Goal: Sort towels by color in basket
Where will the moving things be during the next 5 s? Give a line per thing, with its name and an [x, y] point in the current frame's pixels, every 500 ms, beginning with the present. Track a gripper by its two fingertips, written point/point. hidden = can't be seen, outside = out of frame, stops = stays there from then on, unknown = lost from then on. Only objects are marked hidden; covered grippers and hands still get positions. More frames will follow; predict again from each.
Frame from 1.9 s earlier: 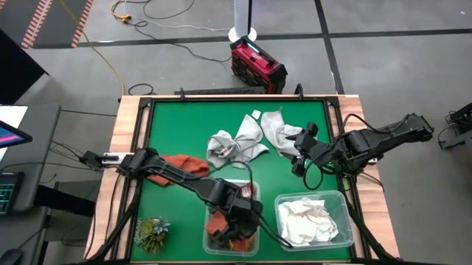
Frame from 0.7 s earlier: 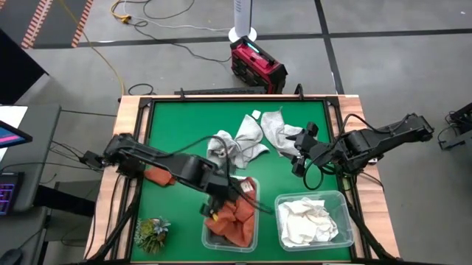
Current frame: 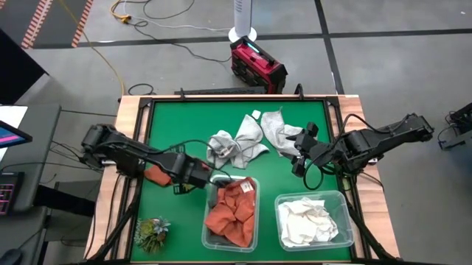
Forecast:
rust orange towel: [177, 169] [177, 169] [177, 169] [185, 167] [206, 158] [218, 187] [233, 214] [235, 211] stops
robot's left gripper: [179, 165]/[180, 173] [179, 163]/[182, 173] [181, 165]/[183, 176] [192, 162]/[192, 163] [206, 151]/[206, 151] [223, 181]/[223, 181] [241, 215]/[241, 215] [243, 216]/[243, 216] [244, 205]/[244, 205] [240, 208]/[240, 208] [241, 204]/[241, 206]

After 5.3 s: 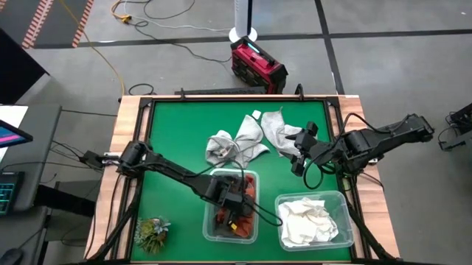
robot's left gripper: [236, 208]/[236, 209] [240, 209]/[239, 210] [243, 205]/[239, 216] [240, 201]/[234, 213] [246, 193]/[240, 207] [259, 198]/[254, 212] [240, 197]/[237, 209] [242, 198]/[239, 210] [239, 177]/[236, 190] [248, 129]/[250, 142] [243, 112]/[246, 124]
robot's right gripper: [280, 152]/[285, 138] [280, 152]/[285, 138] [280, 152]/[285, 138] [280, 152]/[286, 138] [280, 152]/[286, 138] [281, 153]/[286, 138] [280, 153]/[286, 138] [280, 153]/[286, 138] [281, 155]/[287, 141] [274, 163]/[278, 148] [261, 140]/[267, 127]

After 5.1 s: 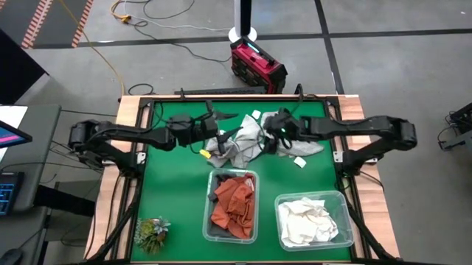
light grey towel: [247, 143] [247, 143] [247, 144] [260, 148] [274, 157] [290, 186] [306, 214] stops
robot's left gripper: [240, 115]/[243, 126] [218, 106]/[222, 116] [213, 115]/[216, 124] [214, 120]/[217, 129] [214, 119]/[217, 129] [211, 130]/[212, 139] [202, 138]/[202, 147] [202, 139]/[201, 148] [202, 139]/[201, 148] [202, 139]/[201, 148] [208, 132]/[206, 140]
robot's right gripper: [260, 136]/[266, 124] [246, 142]/[250, 130] [247, 142]/[247, 140] [253, 131]/[253, 131] [290, 160]/[289, 159] [316, 194]/[316, 193] [317, 206]/[318, 205] [314, 207]/[314, 206] [311, 205]/[311, 204] [310, 212]/[310, 210] [306, 216]/[307, 212]

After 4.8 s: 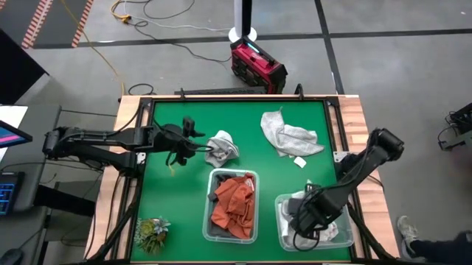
robot's left gripper: [205, 136]/[203, 144] [207, 133]/[206, 141] [207, 137]/[209, 145] [204, 131]/[208, 138] [216, 131]/[217, 141] [211, 142]/[210, 155] [215, 149]/[217, 162] [213, 147]/[215, 159] [214, 148]/[216, 160] [211, 145]/[213, 157] [209, 144]/[211, 156]
robot's right gripper: [307, 215]/[307, 213] [307, 219]/[309, 210] [316, 215]/[321, 204] [313, 218]/[317, 206] [291, 219]/[293, 209] [300, 219]/[302, 210] [299, 202]/[302, 193] [305, 216]/[307, 209] [308, 216]/[310, 209] [315, 208]/[318, 201] [316, 220]/[318, 215]

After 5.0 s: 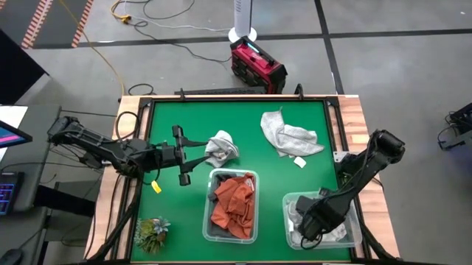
crumpled grey towel: [221, 149] [221, 149] [221, 149] [221, 149] [221, 149] [221, 149] [221, 149] [221, 149] [221, 149] [223, 149] [235, 143]
robot's left gripper: [209, 144]/[211, 156] [209, 145]/[211, 156] [209, 145]/[211, 156] [209, 145]/[211, 157] [209, 145]/[211, 156] [201, 143]/[203, 154] [201, 127]/[205, 137] [207, 115]/[211, 122] [215, 129]/[219, 136] [220, 141]/[222, 146] [238, 123]/[238, 123]
robot's right gripper: [316, 220]/[318, 215] [322, 214]/[325, 209] [315, 206]/[317, 200] [302, 213]/[304, 207] [306, 208]/[308, 202] [273, 165]/[275, 160] [256, 139]/[258, 134] [262, 142]/[264, 136] [263, 143]/[265, 137] [263, 144]/[265, 138] [257, 140]/[259, 134]

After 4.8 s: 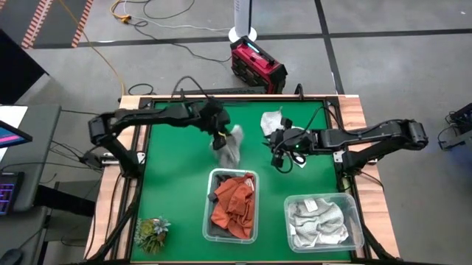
clear plastic bin: [324, 222] [324, 222] [324, 222] [324, 222] [324, 222] [324, 222] [324, 221] [324, 218] [326, 230] [328, 235] [328, 235]
light grey towel: [318, 222] [318, 222] [318, 222] [318, 222] [318, 222] [318, 222] [318, 221] [318, 220] [320, 231] [322, 236] [322, 236]
crumpled grey towel: [227, 147] [246, 137] [251, 136] [257, 141] [271, 139] [289, 182] [304, 215] [309, 212] [312, 223] [318, 228] [320, 227]
robot's left gripper: [230, 134]/[231, 135] [243, 125]/[243, 125] [251, 129]/[251, 129] [257, 130]/[257, 130] [249, 127]/[249, 139] [237, 125]/[237, 137] [236, 140]/[235, 153] stops
robot's right gripper: [263, 144]/[264, 137] [254, 141]/[257, 129] [245, 137]/[249, 122] [243, 136]/[245, 128] [262, 137]/[262, 136] [287, 186]/[286, 185] [301, 221]/[301, 220] [310, 214]/[310, 213] [310, 222]/[310, 220] [319, 225]/[318, 223] [314, 233]/[313, 232]

